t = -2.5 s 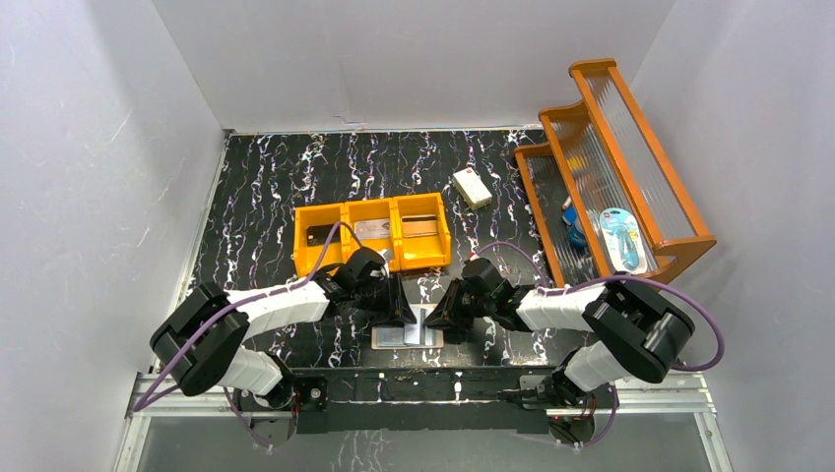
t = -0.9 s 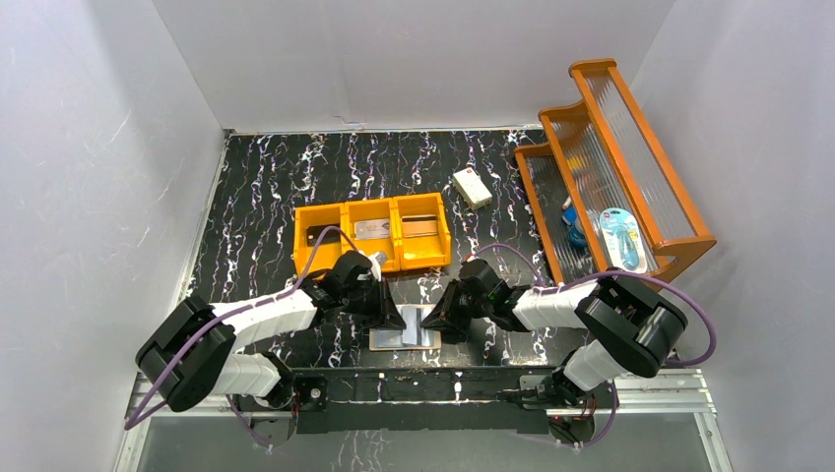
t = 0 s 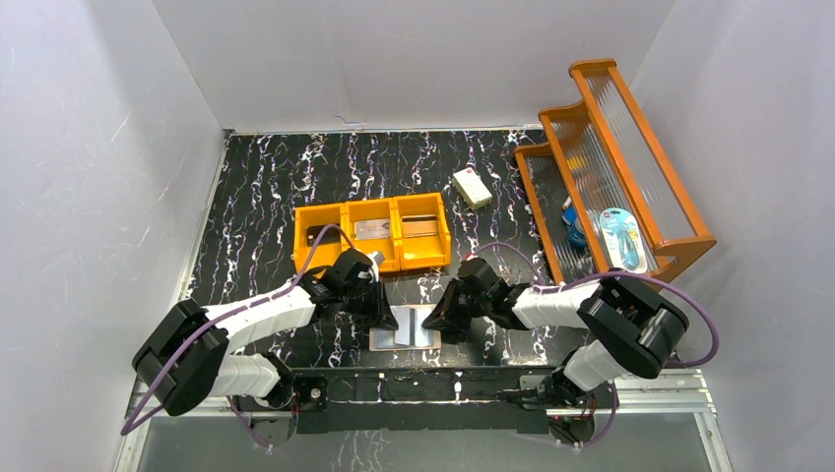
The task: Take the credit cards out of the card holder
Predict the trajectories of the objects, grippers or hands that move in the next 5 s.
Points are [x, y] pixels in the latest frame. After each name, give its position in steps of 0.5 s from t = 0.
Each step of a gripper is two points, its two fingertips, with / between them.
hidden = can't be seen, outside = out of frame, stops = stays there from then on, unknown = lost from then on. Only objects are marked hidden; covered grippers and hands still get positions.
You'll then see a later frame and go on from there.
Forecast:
grey card with black stripe: [406, 326] [406, 326] [406, 326] [405, 325] [394, 312] [376, 303] [372, 301] [379, 295] [393, 282] [399, 280] [401, 282]
robot's left gripper: [398, 326]/[398, 326] [398, 325]/[398, 325] [402, 325]/[406, 324] [404, 326]/[404, 326] [394, 311]/[394, 311] [373, 305]/[373, 305] [371, 305]/[371, 305] [376, 289]/[376, 289] [395, 281]/[395, 281] stops
robot's right gripper: [426, 323]/[428, 324] [423, 308]/[431, 312] [416, 322]/[421, 324] [417, 321]/[422, 323] [421, 314]/[428, 316] [405, 316]/[411, 318] [409, 310]/[422, 313] [412, 294]/[429, 298] [409, 282]/[418, 285] [408, 276]/[410, 277] [408, 277]/[409, 278]

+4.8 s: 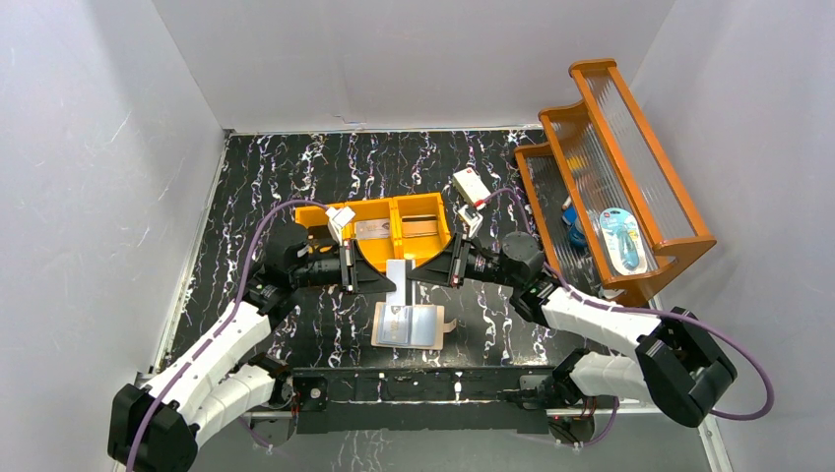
grey card with black stripe: [401, 282] [401, 282] [401, 273] [398, 250] hidden hidden hidden hidden hidden hidden hidden
robot's left gripper: [399, 284]/[399, 284] [400, 282]/[400, 282] [369, 281]/[392, 270] [284, 280]/[322, 266] [261, 275]/[301, 261] stops
robot's right gripper: [410, 274]/[410, 274] [407, 279]/[407, 279] [410, 278]/[410, 278] [401, 244]/[401, 244] [378, 228]/[378, 228] [367, 223]/[367, 223] [370, 218]/[370, 218] [373, 224]/[373, 224] [372, 233]/[375, 222] [374, 226]/[383, 214] [391, 221]/[404, 210]

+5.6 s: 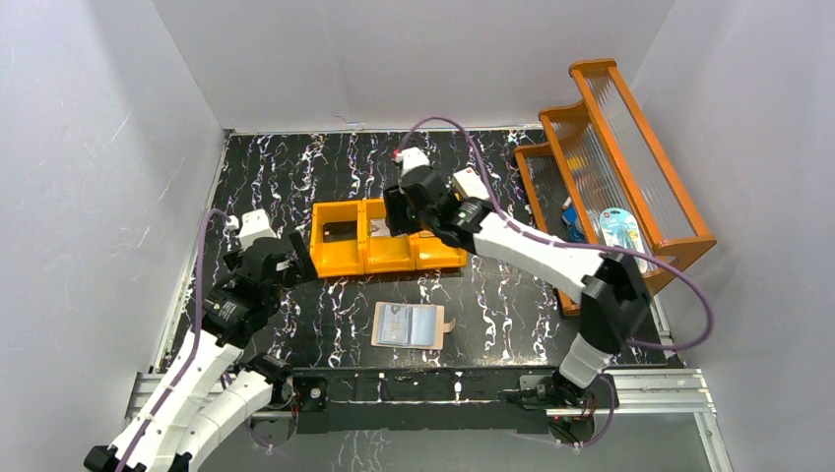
robot's left gripper: [262, 273]/[302, 260] [264, 272]/[305, 261] [263, 272]/[304, 261] [263, 272]/[304, 261] [263, 272]/[304, 261] [264, 272]/[305, 261] [326, 299]/[356, 289] [345, 319]/[371, 307] [345, 320]/[371, 308] [329, 311]/[356, 297] [309, 308]/[337, 291]
robot's right gripper: [386, 222]/[407, 215] [387, 299]/[415, 297] [385, 317]/[414, 317] [383, 318]/[412, 320] [383, 319]/[407, 320] [384, 321]/[407, 324] [384, 319]/[405, 324] [382, 319]/[404, 324] stops

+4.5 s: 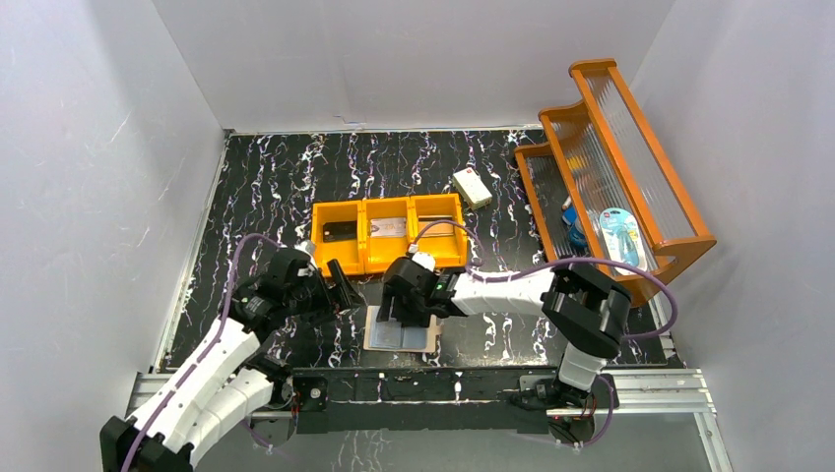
robot's left gripper: [335, 317]/[362, 303] [310, 307]/[338, 291] [304, 310]/[332, 292] [330, 309]/[356, 294] [334, 312]/[358, 299] [297, 306]/[323, 288] [297, 308]/[324, 290] [332, 313]/[357, 300] [353, 328]/[372, 318] [368, 327]/[374, 325] [372, 332]/[372, 332]

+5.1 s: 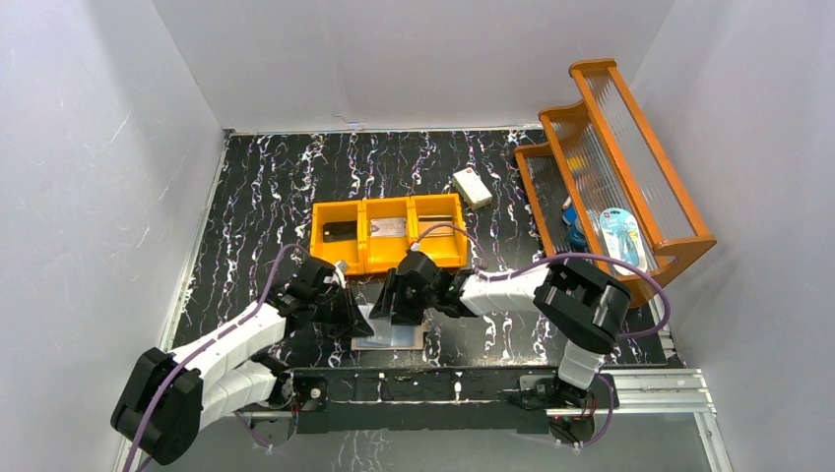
robot's right gripper: [371, 315]/[391, 321] [388, 325]/[393, 327] [391, 328]/[391, 328] [393, 328]/[394, 329] [386, 326]/[390, 328] [391, 327]/[391, 327] [393, 326]/[393, 326] [390, 325]/[392, 327] [397, 326]/[397, 326] stops

